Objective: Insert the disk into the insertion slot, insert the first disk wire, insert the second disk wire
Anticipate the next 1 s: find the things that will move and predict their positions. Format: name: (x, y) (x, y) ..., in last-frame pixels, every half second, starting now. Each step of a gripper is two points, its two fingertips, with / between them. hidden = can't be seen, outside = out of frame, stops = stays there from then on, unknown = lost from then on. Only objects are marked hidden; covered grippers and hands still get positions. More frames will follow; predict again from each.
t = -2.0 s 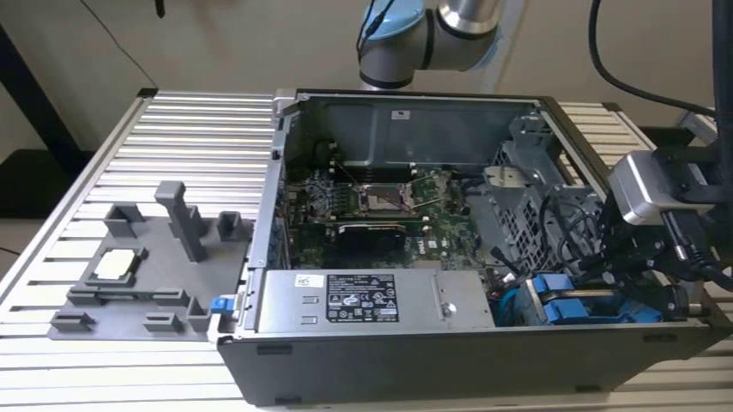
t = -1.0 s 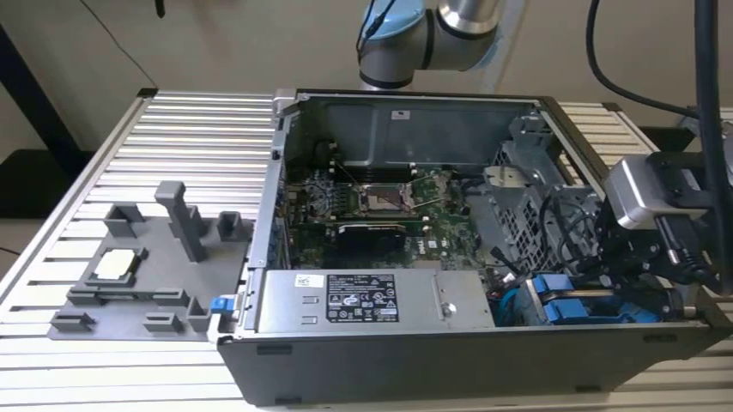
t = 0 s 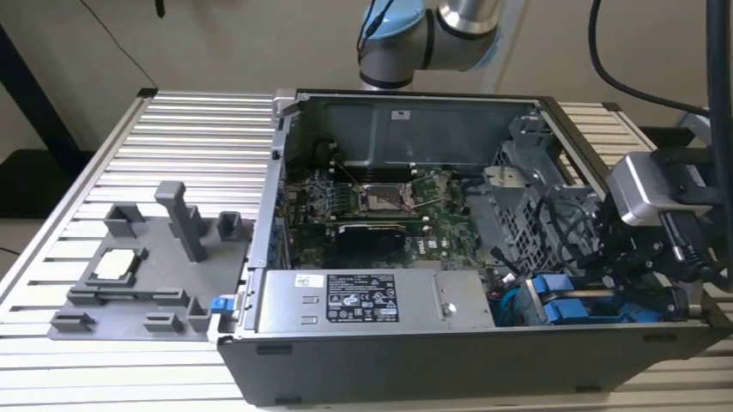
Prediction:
gripper: (590, 265)/(595, 278) (595, 257)/(600, 271) (600, 252)/(605, 265)

